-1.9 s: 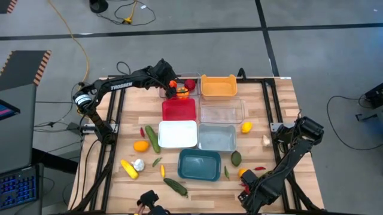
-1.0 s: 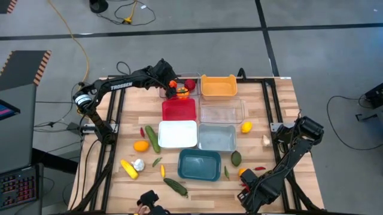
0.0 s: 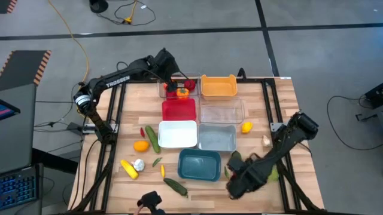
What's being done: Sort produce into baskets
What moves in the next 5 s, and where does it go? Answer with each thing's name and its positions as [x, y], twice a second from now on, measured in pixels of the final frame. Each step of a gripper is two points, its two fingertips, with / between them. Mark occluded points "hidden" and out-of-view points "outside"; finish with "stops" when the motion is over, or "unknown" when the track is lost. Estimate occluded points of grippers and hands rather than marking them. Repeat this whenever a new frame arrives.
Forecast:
dark red apple: [235, 178] [212, 134] [194, 95] [191, 78] [186, 79] [185, 83] [186, 87] [190, 91] [193, 94] stops
oval orange fruit: [141, 146] [141, 146] [141, 146] [141, 146] [141, 146] [141, 146] [141, 146] [141, 146] [142, 145] [144, 144] [150, 141]
robot's left gripper: [171, 69]/[177, 82] [162, 67]/[166, 81] [140, 82]/[145, 96] [134, 100]/[140, 112] [137, 114]/[142, 125] [138, 120]/[142, 133] [139, 130]/[142, 144] [141, 137]/[144, 150] [141, 138]/[144, 151] [142, 142]/[143, 150] [150, 138]/[151, 148]
robot's right gripper: [237, 175]/[245, 166] [214, 136]/[218, 125] [195, 99]/[198, 89] [191, 80]/[196, 70] [183, 86]/[187, 77] [183, 85]/[187, 77] [183, 87]/[188, 76] [188, 81]/[193, 69] [205, 92]/[210, 78] [220, 110]/[225, 97] [224, 121]/[230, 109]

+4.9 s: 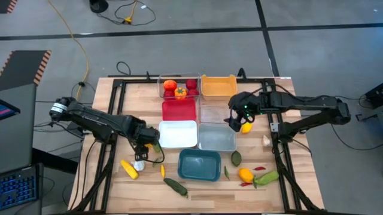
oval orange fruit: [145, 143] [168, 130] [174, 109] [182, 111] [187, 112] stops
robot's left gripper: [146, 141]/[146, 150] [170, 124]/[169, 135] [175, 105]/[176, 114] [176, 103]/[176, 114] [176, 102]/[176, 114] [176, 102]/[176, 114] [176, 102]/[176, 114] [176, 102]/[176, 114] [176, 102]/[176, 114] [176, 102]/[176, 114] [165, 104]/[166, 116]
robot's right gripper: [224, 120]/[229, 108] [224, 121]/[229, 110] [226, 122]/[231, 110] [246, 115]/[257, 107] [250, 125]/[259, 116] [244, 128]/[254, 120] [244, 130]/[254, 123] [245, 129]/[253, 124] [248, 131]/[255, 126] [247, 122]/[254, 117] [210, 112]/[215, 104]

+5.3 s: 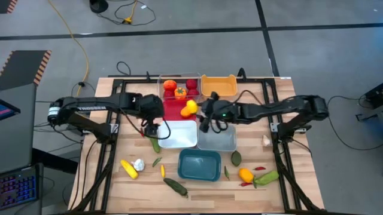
yellow lemon: [192, 106] [183, 105] [172, 111] [170, 113] [170, 113] [170, 113] [170, 113] [170, 113] hidden hidden hidden
light green cucumber: [153, 139] [153, 139] [153, 139] [153, 139] [153, 139] [155, 139] [163, 137] [175, 134] [183, 128] [181, 134] [180, 134]
robot's left gripper: [159, 112]/[159, 125] [153, 123]/[152, 136] [152, 128]/[150, 141] [154, 130]/[150, 142] [154, 132]/[150, 142] [154, 136]/[152, 141] [149, 141]/[147, 147] [175, 132]/[174, 139] [182, 124]/[183, 131] stops
robot's right gripper: [192, 113]/[196, 104] [183, 111]/[187, 103] [180, 111]/[185, 100] [193, 113]/[197, 100] [219, 122]/[222, 108] [236, 127]/[240, 115] [236, 129]/[240, 117] [236, 129]/[240, 117] [236, 129]/[240, 117] [244, 129]/[249, 117] [244, 144]/[249, 134]

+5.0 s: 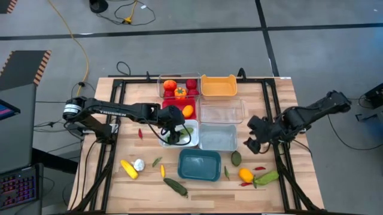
dark green avocado: [236, 158] [236, 158] [238, 158] [240, 156] [242, 155] [240, 115] [233, 96] [226, 82] [221, 84] [219, 87] [217, 89]
robot's left gripper: [182, 122]/[183, 134] [182, 122]/[183, 134] [182, 122]/[183, 134] [182, 122]/[183, 134] [184, 126]/[183, 138] [184, 126]/[182, 138] [184, 125]/[183, 136] [167, 121]/[170, 131] [146, 125]/[152, 134] [137, 130]/[145, 137] [139, 132]/[145, 135]
robot's right gripper: [244, 144]/[249, 134] [238, 157]/[247, 151] [232, 163]/[242, 157] [233, 162]/[241, 157] [239, 161]/[246, 157] [236, 118]/[242, 112] [222, 97]/[226, 90] [220, 85]/[226, 79] [219, 84]/[226, 77] [219, 85]/[227, 77] [219, 82]/[227, 74]

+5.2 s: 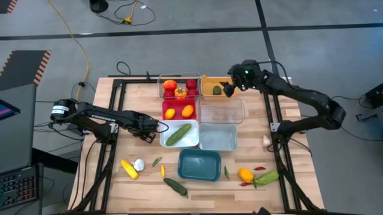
robot's left gripper: [140, 132]/[144, 135] [140, 131]/[144, 134] [138, 131]/[143, 134] [138, 133]/[143, 136] [141, 134]/[142, 134] [148, 129]/[149, 130] [178, 117]/[178, 118] [198, 106]/[198, 107] [210, 102]/[211, 104] [219, 102]/[220, 105] [219, 99]/[220, 102]
robot's right gripper: [219, 82]/[227, 73] [219, 92]/[225, 80] [216, 100]/[220, 87] [215, 105]/[219, 92] [217, 107]/[221, 94] [220, 110]/[224, 98] [222, 112]/[226, 99] [227, 111]/[230, 99] [234, 122]/[238, 111] [243, 138]/[246, 126] [248, 154]/[253, 143]

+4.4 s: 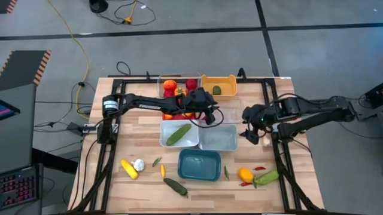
large orange citrus fruit: [246, 175] [246, 175] [246, 175] [246, 175] hidden hidden hidden [228, 131] [214, 121] [190, 104] [183, 105]
robot's left gripper: [218, 103]/[219, 106] [219, 99]/[221, 102] [218, 100]/[219, 104] [217, 101]/[218, 104] [215, 102]/[217, 105] [214, 103]/[216, 106] [207, 100]/[207, 103] [181, 97]/[182, 100] [163, 102]/[164, 105] [152, 118]/[152, 121] [143, 126]/[144, 129]
robot's right gripper: [240, 135]/[243, 123] [247, 150]/[252, 139] [247, 164]/[251, 153] [247, 173]/[251, 161] [246, 178]/[251, 165] [242, 182]/[248, 168] [243, 179]/[247, 171] [235, 159]/[238, 152] [205, 119]/[206, 110] [187, 108]/[190, 99] [180, 108]/[184, 101]

